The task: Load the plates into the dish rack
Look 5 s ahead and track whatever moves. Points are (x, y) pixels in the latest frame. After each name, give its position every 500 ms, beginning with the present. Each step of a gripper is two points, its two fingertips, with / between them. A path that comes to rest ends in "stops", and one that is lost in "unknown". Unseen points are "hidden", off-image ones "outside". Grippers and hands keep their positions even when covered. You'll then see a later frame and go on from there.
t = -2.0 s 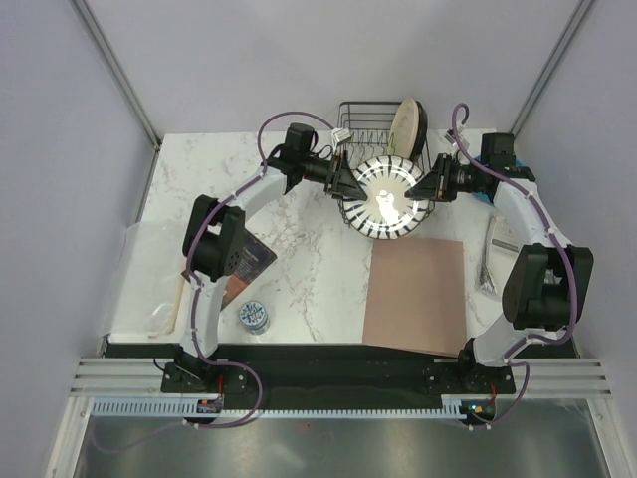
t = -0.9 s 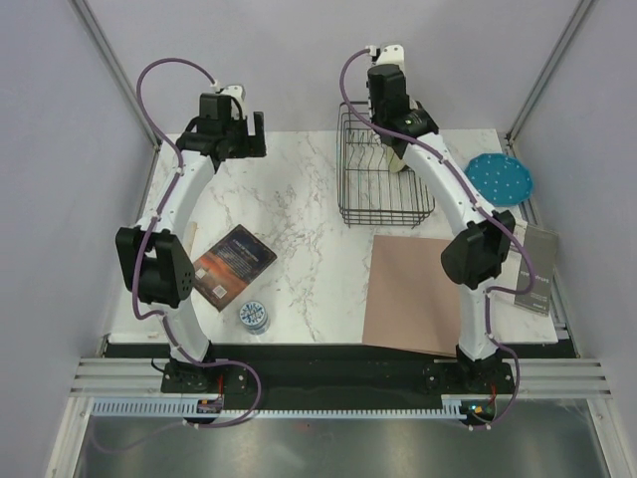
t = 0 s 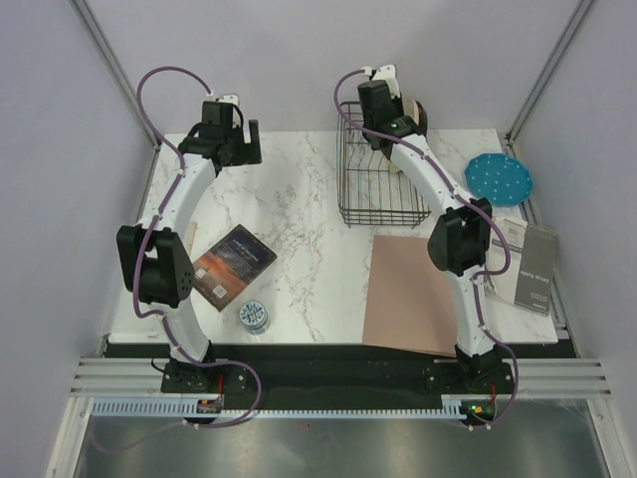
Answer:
blue polka-dot plate: (499, 179) (499, 179) (499, 179) (499, 179) (499, 179) (499, 180) (501, 180) (503, 179) (507, 181) (495, 173) (453, 183)
robot's left gripper: (224, 159)/(256, 156) (227, 164)/(259, 162) (230, 168)/(261, 166) (245, 176)/(274, 174) (248, 183)/(276, 183) (241, 184)/(270, 185) (239, 188)/(267, 191) (236, 196)/(265, 200) (234, 189)/(263, 192) (234, 186)/(264, 187) (287, 190)/(301, 183)
robot's right gripper: (400, 119)/(403, 119) (397, 126)/(400, 126) (385, 131)/(410, 128) (486, 122)/(510, 121) (474, 183)/(486, 177) (468, 195)/(476, 190) (472, 193)/(474, 192) (476, 191)/(476, 191) (482, 194)/(482, 194) (475, 203)/(475, 203) (446, 220)/(446, 220)

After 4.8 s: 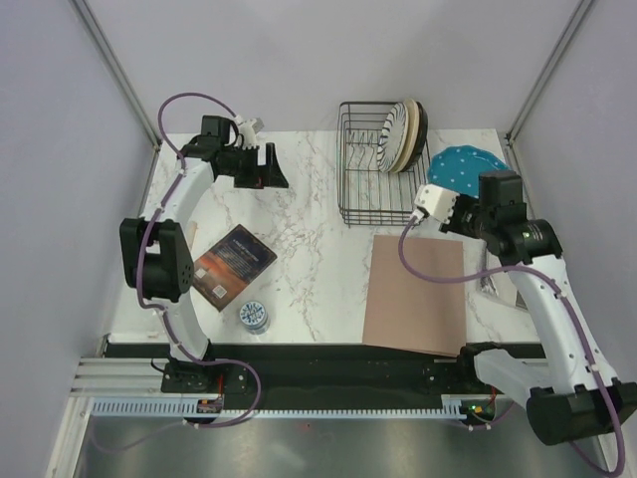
blue polka-dot plate: (470, 176) (417, 196) (374, 207) (352, 207) (346, 204) (344, 198) (338, 197) (337, 196) (342, 199) (343, 198) (353, 169)
robot's left gripper: (265, 186)/(288, 185) (301, 189)/(307, 178) (316, 199)/(321, 188) (317, 198)/(321, 190) (318, 201)/(319, 197) (318, 203)/(318, 202) (310, 196)/(310, 195) (307, 193)/(307, 193) (312, 194)/(313, 194) (315, 194)/(316, 194) (289, 179)/(310, 176)
robot's right gripper: (457, 211)/(457, 211) (428, 232)/(428, 232) (386, 240)/(386, 240) (369, 236)/(369, 236) (362, 233)/(362, 233) (379, 231)/(371, 213) (399, 155)/(417, 139) (380, 174)/(396, 180) (365, 182)/(378, 189) (368, 189)/(371, 191) (377, 162)/(382, 163)

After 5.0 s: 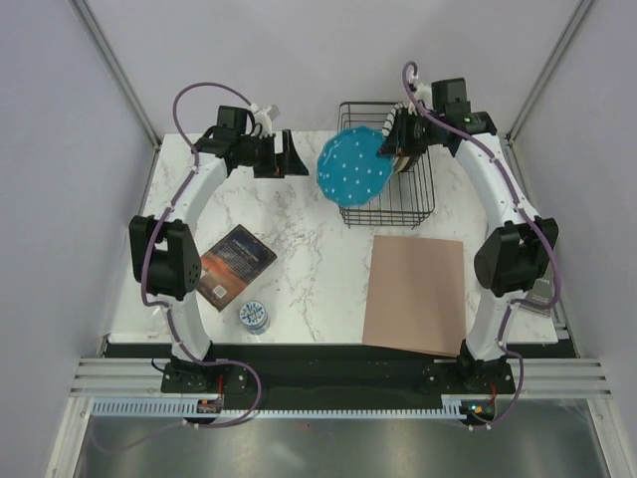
blue polka-dot plate: (354, 166) (372, 114) (383, 113) (381, 115) (379, 116) (379, 116) (378, 118) (377, 119) (379, 120) (376, 132) (381, 137)
robot's left gripper: (285, 175)/(307, 173) (259, 172)/(287, 174) (255, 176)/(284, 177) (254, 180)/(283, 182) (253, 180)/(282, 182) (255, 181)/(283, 183) (255, 182)/(284, 184) stops
robot's right gripper: (378, 154)/(383, 154) (392, 105)/(399, 105) (400, 103)/(407, 103) (388, 109)/(394, 108) (385, 105)/(391, 105) (386, 101)/(391, 100) (385, 105)/(391, 104) (384, 104)/(390, 103) (386, 106)/(392, 105) (382, 117)/(388, 116) (373, 114)/(398, 108)

